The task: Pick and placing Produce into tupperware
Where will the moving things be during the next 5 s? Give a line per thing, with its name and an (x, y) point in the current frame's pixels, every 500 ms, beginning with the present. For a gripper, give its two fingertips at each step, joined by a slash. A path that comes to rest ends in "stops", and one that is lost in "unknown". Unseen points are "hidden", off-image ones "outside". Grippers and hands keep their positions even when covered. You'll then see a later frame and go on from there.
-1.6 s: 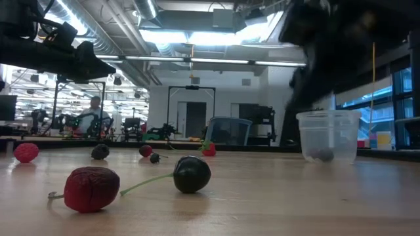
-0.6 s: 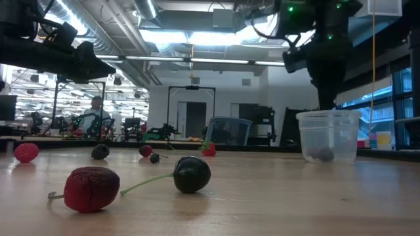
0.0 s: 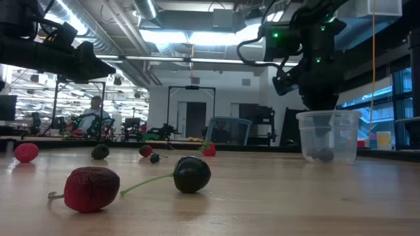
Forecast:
dark berry: (321, 132) (320, 140) (318, 148) (318, 153) stops
robot's right gripper: (320, 136)/(319, 136) (321, 140)/(321, 140) (312, 110)/(313, 111) (215, 70)/(218, 71) (200, 135)/(202, 130) (202, 141)/(203, 135) (199, 141)/(199, 137) (197, 140)/(198, 136) (199, 152)/(200, 147) (199, 152)/(200, 147) (203, 149)/(203, 145)

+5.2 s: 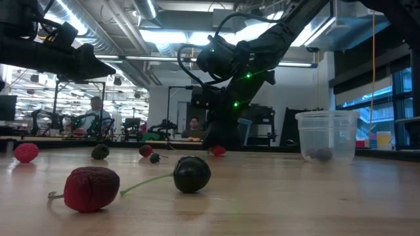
red strawberry: (217, 149) (213, 129) (259, 94) (300, 89) (324, 120) (330, 133) (332, 139) (337, 145) (340, 148) stops
robot's left gripper: (108, 75)/(115, 73) (108, 75)/(115, 73) (107, 75)/(115, 73) (107, 75)/(115, 73) (107, 75)/(115, 73) (107, 75)/(115, 73) (107, 75)/(115, 73) (107, 75)/(115, 71) (118, 57)/(110, 45) (115, 52)/(102, 39) (114, 44)/(97, 33)
robot's right gripper: (203, 147)/(203, 147) (198, 126)/(198, 125) (230, 56)/(230, 56) (290, 81)/(290, 81) (308, 113)/(308, 114) (314, 123)/(314, 123) (312, 121)/(312, 122) (286, 68)/(287, 73) (277, 63)/(275, 68) (255, 74)/(254, 77) (246, 57)/(245, 62)

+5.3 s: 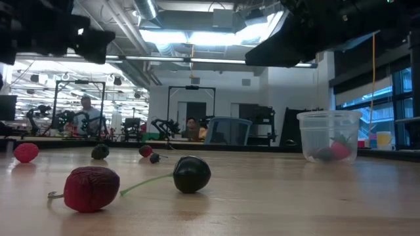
black cherry with green stem: (191, 174) (191, 174) (191, 174) (191, 174) (191, 174) (201, 170) (206, 98) (214, 58) (226, 51) (233, 45) (240, 35)
robot's left gripper: (114, 35)/(91, 22) (151, 74)/(125, 63) (158, 101)/(126, 78) (166, 172)/(153, 166) (167, 185)/(160, 185) (166, 186)/(166, 186) (194, 110)/(194, 110) (199, 63)/(199, 63) (217, 58)/(217, 58) (222, 54)/(222, 54) (232, 44)/(232, 44)
robot's right gripper: (246, 57)/(245, 62) (248, 62)/(247, 67) (256, 81)/(255, 83) (261, 89)/(259, 90) (261, 90)/(259, 91) (262, 90)/(259, 91) (255, 77)/(253, 80) (237, 19)/(237, 24) (232, 20)/(234, 25) (232, 22)/(235, 29) (232, 23)/(235, 30)

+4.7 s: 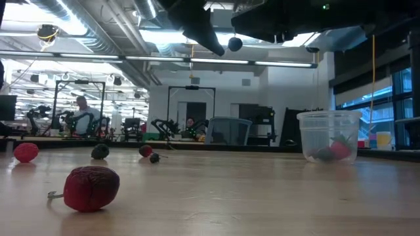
black cherry with green stem: (235, 44) (244, 29) (245, 28) (245, 28) (257, 52) (294, 79) (327, 100) (327, 124) (326, 143) stops
robot's left gripper: (222, 53)/(222, 53) (234, 41)/(234, 41) (236, 39)/(236, 39) (236, 39)/(236, 39) (214, 59)/(216, 60) (186, 78)/(187, 79) (186, 78)/(187, 79) (186, 78)/(187, 80) (169, 76)/(169, 79) (168, 89)/(166, 89) (156, 117)/(152, 115)
robot's right gripper: (232, 22)/(235, 30) (232, 23)/(235, 30) (233, 25)/(234, 28) (233, 26)/(234, 29) (241, 58)/(243, 58) (286, 79)/(289, 82) (325, 105)/(327, 108) (323, 122)/(327, 124) (308, 107)/(311, 110) (273, 75)/(273, 81) (270, 72)/(271, 78)

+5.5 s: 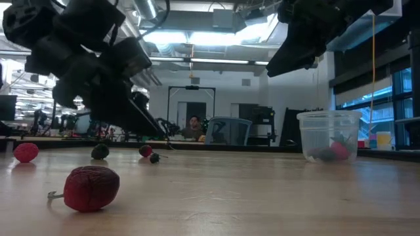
small dark blueberry: (155, 158) (155, 158) hidden hidden (220, 85) (237, 55) (238, 50) (240, 46) (241, 46) (242, 57) (268, 87)
robot's left gripper: (164, 137)/(158, 137) (161, 160)/(156, 163) (160, 162)/(157, 165) (166, 158)/(164, 160) (223, 80)/(224, 85) (237, 52)/(239, 56) (239, 48)/(241, 52) (242, 42)/(244, 46) (242, 40)/(244, 44) (240, 46)/(242, 52) (227, 64)/(232, 74)
robot's right gripper: (267, 69)/(268, 75) (268, 69)/(268, 75) (268, 69)/(268, 75) (267, 68)/(268, 75) (254, 48)/(257, 59) (239, 48)/(243, 59) (233, 43)/(237, 54) (232, 41)/(235, 52) (233, 46)/(234, 49) (235, 54)/(236, 56) (257, 88)/(258, 89)

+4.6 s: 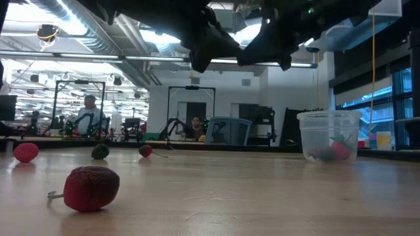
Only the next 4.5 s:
dark berry: (319, 153) (319, 153) (319, 153) (319, 153) (319, 153) (319, 153) (319, 153) (318, 154) (311, 155) (310, 155)
black cherry with green stem: (326, 143) (326, 143) (326, 143) (326, 143) (326, 143) (326, 143) (325, 144) (324, 144) (319, 145) (318, 145)
small dark blueberry: (242, 60) (275, 94) (320, 113) (323, 121) (323, 123) (321, 133) (319, 144) (316, 154) (309, 155) (307, 155)
robot's left gripper: (238, 46)/(241, 53) (219, 78)/(223, 88) (199, 130)/(202, 133) (184, 145)/(184, 146) (183, 145)/(184, 146) (178, 148)/(178, 149) (154, 106)/(152, 104) (159, 110)/(154, 111) (163, 144)/(159, 149) (158, 155)/(155, 158)
robot's right gripper: (238, 59)/(238, 61) (271, 96)/(272, 97) (318, 110)/(319, 111) (322, 126)/(323, 126) (321, 128)/(323, 129) (317, 127)/(322, 129) (316, 126)/(321, 129) (309, 123)/(313, 127) (302, 120)/(307, 124) (302, 120)/(307, 124)

